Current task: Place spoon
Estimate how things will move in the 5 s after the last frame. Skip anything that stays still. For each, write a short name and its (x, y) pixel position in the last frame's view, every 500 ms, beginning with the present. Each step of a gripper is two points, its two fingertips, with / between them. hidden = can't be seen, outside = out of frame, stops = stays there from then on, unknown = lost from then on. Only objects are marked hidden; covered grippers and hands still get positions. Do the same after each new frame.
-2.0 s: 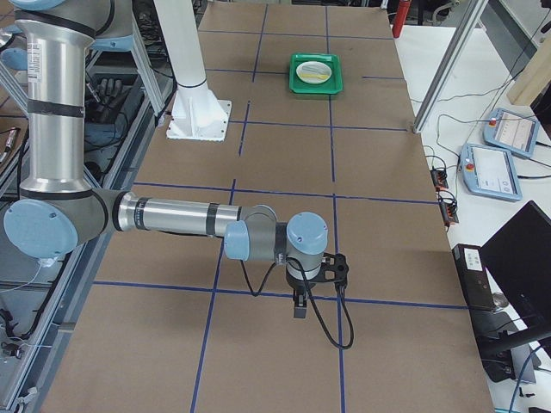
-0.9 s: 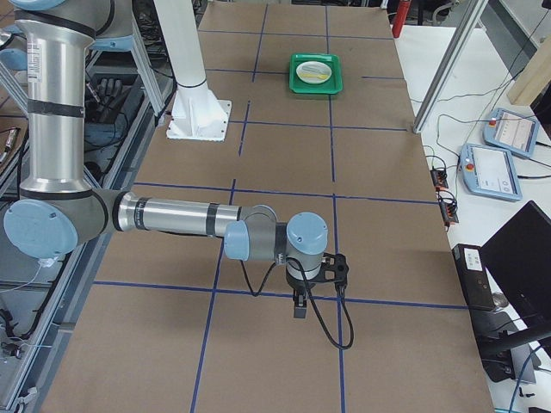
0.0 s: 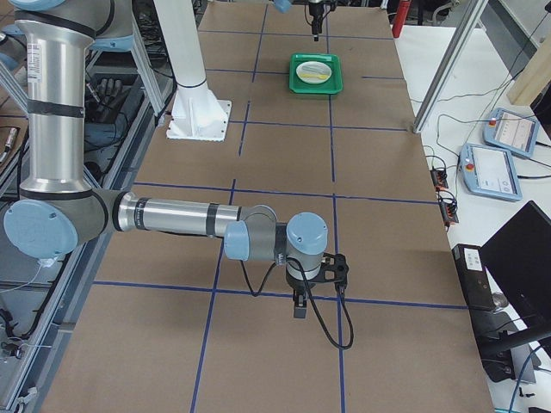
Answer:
robot's left gripper: (317, 37)/(314, 44) (315, 56)/(312, 64) (310, 67)/(307, 75) (309, 72)/(306, 80) (309, 77)/(308, 81) (309, 77)/(308, 81) (309, 77)/(308, 81) (309, 78)/(308, 81) (309, 78)/(309, 79) (313, 74)/(313, 75) (316, 77)/(316, 79)

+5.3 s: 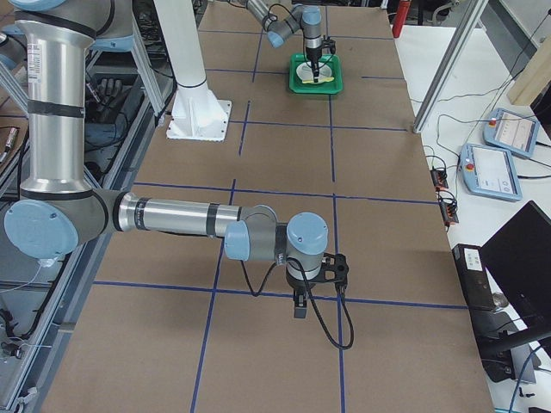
robot's left gripper: (313, 83)/(314, 85) (311, 88)/(311, 90) (309, 90)/(309, 92) (308, 89)/(309, 93) (309, 86)/(309, 90) (314, 72)/(315, 80) (321, 46)/(320, 55) (322, 10)/(319, 20) outside/(303, 1) outside/(297, 0) outside

